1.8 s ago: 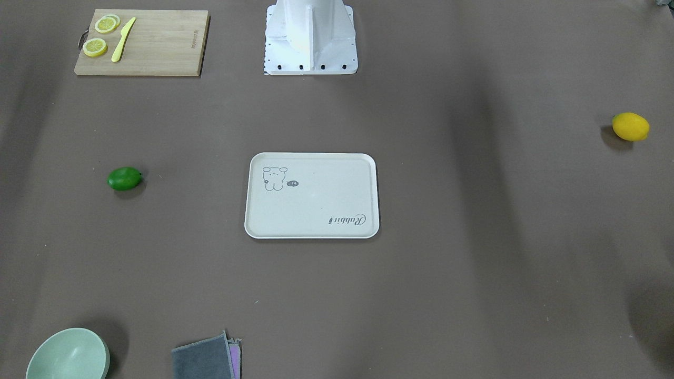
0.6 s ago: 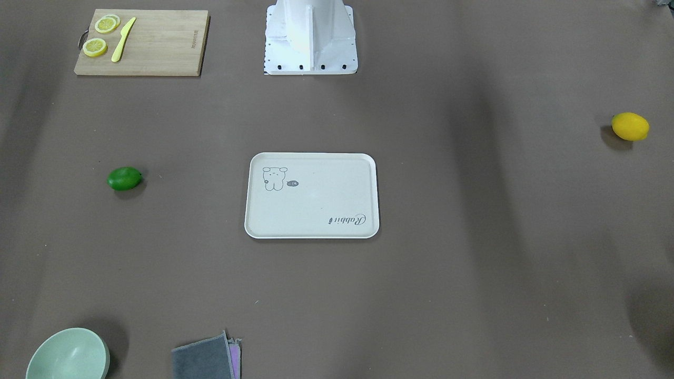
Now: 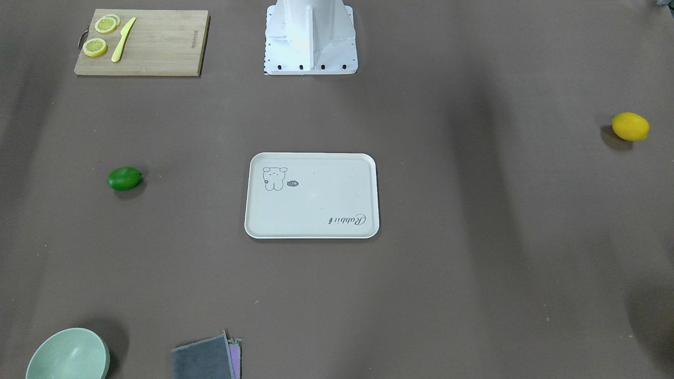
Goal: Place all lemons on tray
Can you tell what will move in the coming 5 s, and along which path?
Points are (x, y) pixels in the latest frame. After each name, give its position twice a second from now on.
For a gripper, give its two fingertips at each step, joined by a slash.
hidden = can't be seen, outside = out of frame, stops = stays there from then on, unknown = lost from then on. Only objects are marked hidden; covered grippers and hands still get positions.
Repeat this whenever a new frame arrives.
robot's left gripper: outside outside outside outside outside outside outside outside/(671, 118) (669, 114)/(652, 124) (660, 117)/(642, 126) (652, 124)/(633, 133)
robot's right gripper: outside outside outside outside outside (25, 171)/outside (34, 170)/outside (43, 169)/outside (53, 171)/(8, 182) (66, 173)/(21, 184) (67, 174)/(22, 184)

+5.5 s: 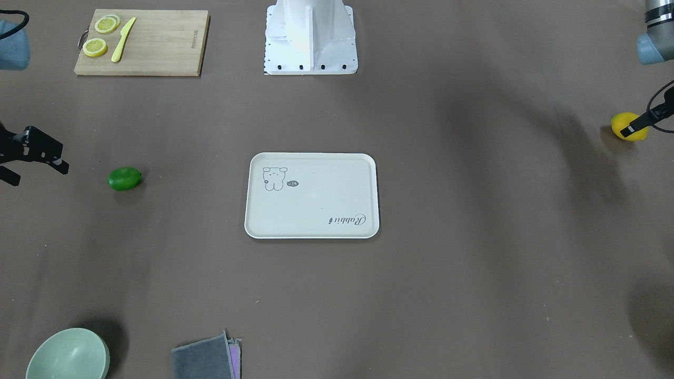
yellow lemon: (630, 126) (619, 128) (608, 130) (601, 145) (594, 164) (571, 179) (505, 184) (439, 189) (404, 191) (397, 189) (385, 186)
green lime: (124, 179) (124, 179) (124, 179) (124, 179) (124, 179) (124, 179) (124, 179) (124, 179) (125, 178) (125, 177) (138, 175)
robot's left gripper: (641, 125)/(621, 134) (633, 127)/(618, 133) (615, 129)/(603, 134) (607, 152)/(596, 158) (602, 172)/(590, 179) (582, 190)/(567, 195) (510, 200)/(491, 206) (445, 200)/(423, 206) (413, 193)/(389, 199) (407, 192)/(384, 197) (398, 190)/(374, 195)
robot's right gripper: (67, 174)/(23, 185) (70, 174)/(26, 184) (78, 176)/(34, 186) (107, 183)/(63, 191) (113, 189)/(71, 187) (106, 192)/(73, 175) (121, 190)/(94, 169) (127, 186)/(103, 163) (127, 187)/(103, 163) (131, 186)/(112, 167) (140, 183)/(126, 171)

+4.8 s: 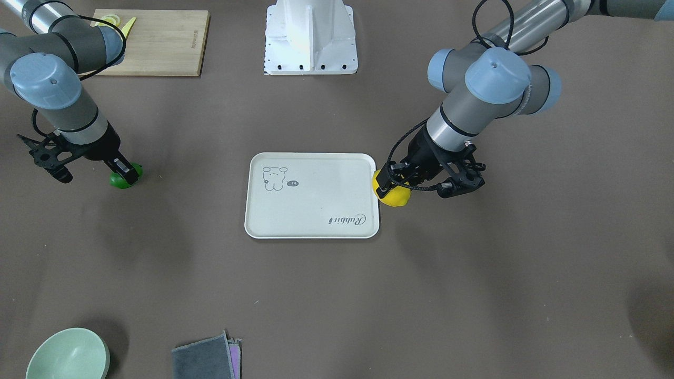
yellow lemon: (392, 188) (371, 181) (350, 173) (345, 172) stops
green lime: (125, 176) (167, 174) (209, 173) (234, 177) (255, 183) (266, 186) (275, 189) (280, 191) stops
robot's left gripper: (404, 191)/(380, 196) (380, 183)/(356, 187) (360, 175)/(336, 179) (353, 171)/(329, 174) (355, 176)/(332, 179) (367, 180)/(333, 182) (386, 189)/(351, 190) (399, 195)/(363, 195) (436, 200)/(399, 196) (480, 209)/(440, 201) (541, 215)/(501, 211)
robot's right gripper: (135, 184)/(121, 171) (168, 185)/(151, 175) (221, 177)/(201, 173) (256, 182)/(235, 181) (270, 186)/(250, 186) (285, 188)/(265, 188) (289, 192)/(269, 192) (305, 192)/(270, 193) (266, 199)/(228, 199) (155, 196)/(113, 204) (81, 206)/(37, 208)

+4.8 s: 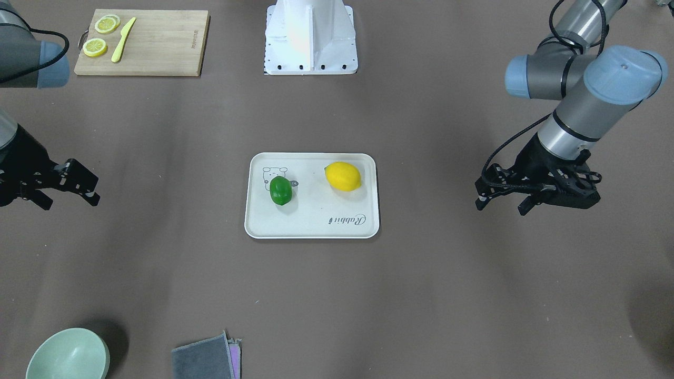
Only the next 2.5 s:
robot's left gripper: (518, 213)/(478, 208) (609, 215)/(565, 210) outside/(644, 186) outside outside outside
robot's right gripper: (98, 205)/(55, 209) (40, 199)/outside outside outside stops

